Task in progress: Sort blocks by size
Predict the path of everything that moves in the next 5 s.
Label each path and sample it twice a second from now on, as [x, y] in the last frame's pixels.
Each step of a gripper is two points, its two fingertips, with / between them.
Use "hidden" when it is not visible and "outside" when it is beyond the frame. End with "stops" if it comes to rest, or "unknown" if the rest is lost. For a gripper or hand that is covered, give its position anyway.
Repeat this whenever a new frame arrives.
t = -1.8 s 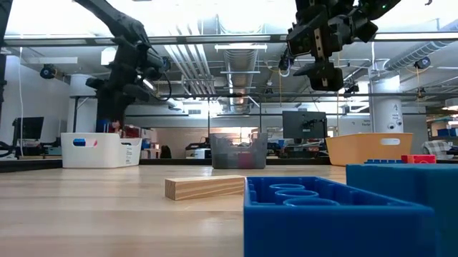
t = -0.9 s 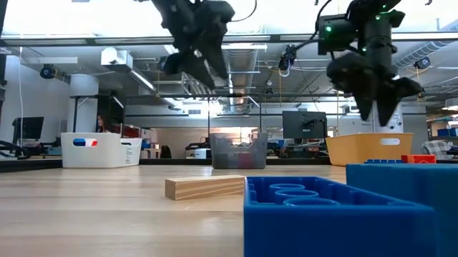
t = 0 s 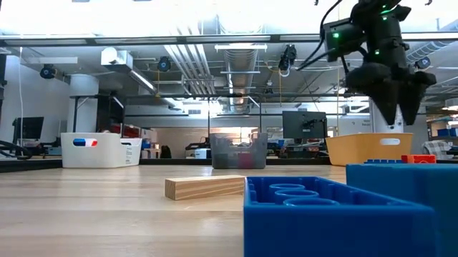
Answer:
small red block: [411, 161] [411, 161] [418, 161] [418, 158] [381, 135] [294, 90] [258, 111] [245, 150] [244, 158] stops
left gripper: outside outside outside outside outside outside outside outside [166, 10]/[169, 0] [180, 45]/[185, 29] [196, 89]/[204, 68]
right gripper: [391, 125]/[409, 125] [398, 144]/[417, 143] [409, 157]/[427, 155] [412, 163]/[429, 162] [373, 136]/[389, 136] [288, 86]/[302, 91] [252, 109]/[265, 112] [240, 118]/[254, 122] [257, 84]/[267, 92] [303, 41]/[313, 42] [354, 8]/[363, 1]

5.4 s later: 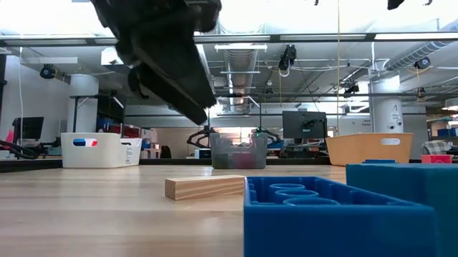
long wooden block: [205, 187] [208, 174] [211, 161] [215, 110] [220, 2] hidden hidden hidden [268, 23] [297, 61] [331, 98]
left gripper: [203, 124]/[214, 105] [205, 138]/[215, 126] [207, 153]/[216, 147] [211, 119]/[218, 115] [217, 14]/[223, 3] outside outside outside [218, 10]/[220, 0] [210, 17]/[219, 5] [208, 19]/[218, 7]
right gripper: [389, 9]/[396, 6] [384, 7]/[396, 15] [378, 5]/[397, 24] [350, 3]/[369, 21] [286, 0]/[297, 0] outside outside outside [263, 18]/[274, 20] [293, 57]/[304, 56] [328, 97]/[337, 95]

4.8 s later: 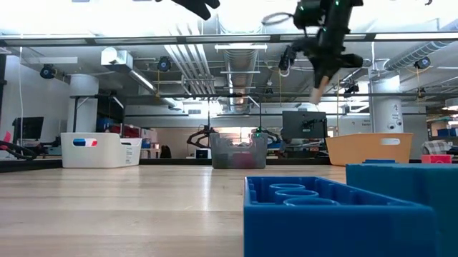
long wooden block: [320, 89] [348, 111] hidden hidden hidden hidden hidden hidden hidden hidden hidden
blue studded brick: [380, 165] [380, 165] [380, 165] [380, 165] [380, 165] [380, 165] [380, 165] [380, 165] [380, 165] [333, 98] hidden
left gripper: [208, 19]/[218, 7] [208, 19]/[218, 7] [205, 21]/[216, 9] [197, 27]/[207, 19] [185, 35]/[195, 26] [178, 38]/[188, 30] [172, 41]/[180, 34] [174, 40]/[183, 32] [177, 39]/[188, 31] [209, 16]/[216, 1] outside
right gripper: [317, 87]/[327, 85] [344, 111]/[352, 110] [343, 121]/[353, 119] [325, 86]/[335, 87] [328, 54]/[336, 58] [346, 106]/[363, 107] [364, 157]/[391, 157] [372, 168]/[395, 168] [375, 170]/[386, 170] [331, 101]/[339, 104] outside

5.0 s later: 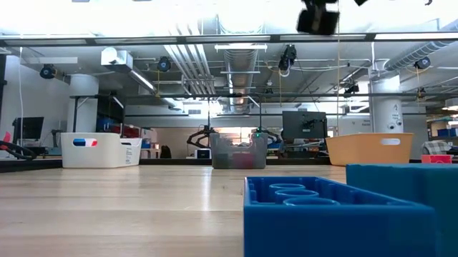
blue studded brick: hidden hidden hidden hidden hidden hidden hidden hidden hidden [107, 116] [95, 133]
left gripper: outside outside outside outside outside outside outside outside outside [100, 121]/[111, 120] [124, 108]/[134, 107]
right gripper: outside outside outside outside outside outside outside outside outside [255, 21]/[269, 20] [265, 40]/[279, 41]

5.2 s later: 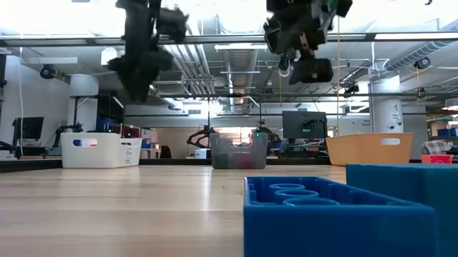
left gripper: [133, 102]/[144, 101] [144, 48]/[166, 44] [137, 25]/[171, 17] [125, 25]/[168, 13] [125, 25]/[169, 13] [125, 26]/[169, 14] [125, 26]/[169, 14] [125, 26]/[169, 14] [128, 29]/[172, 20] [135, 34]/[180, 26] [139, 33]/[186, 22]
right gripper: [269, 47]/[283, 50] [309, 36]/[320, 61] [308, 79]/[321, 105] [283, 153]/[299, 167] [284, 188]/[294, 194] [280, 182]/[288, 186] [273, 164]/[280, 167] [272, 145]/[278, 148] [282, 167]/[294, 172] [302, 191]/[317, 199] [289, 154]/[300, 160]

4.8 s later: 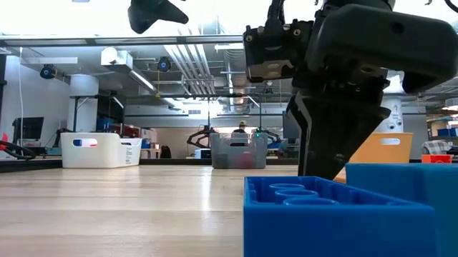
flat orange block: [326, 188] [275, 101] [307, 91] [347, 120] hidden hidden hidden hidden hidden hidden hidden
left gripper: [139, 33]/[186, 22] outside outside outside outside [112, 3]/[163, 9] [106, 6]/[155, 15] [99, 10]/[146, 22] [95, 12]/[141, 26] stops
right gripper: [302, 191]/[313, 198] [269, 99]/[279, 103] [304, 91]/[315, 91] [343, 120]/[354, 117] [347, 136]/[366, 134] [316, 106]/[332, 111] [357, 81]/[371, 87] [398, 56]/[411, 63] [422, 41]/[434, 49] outside outside

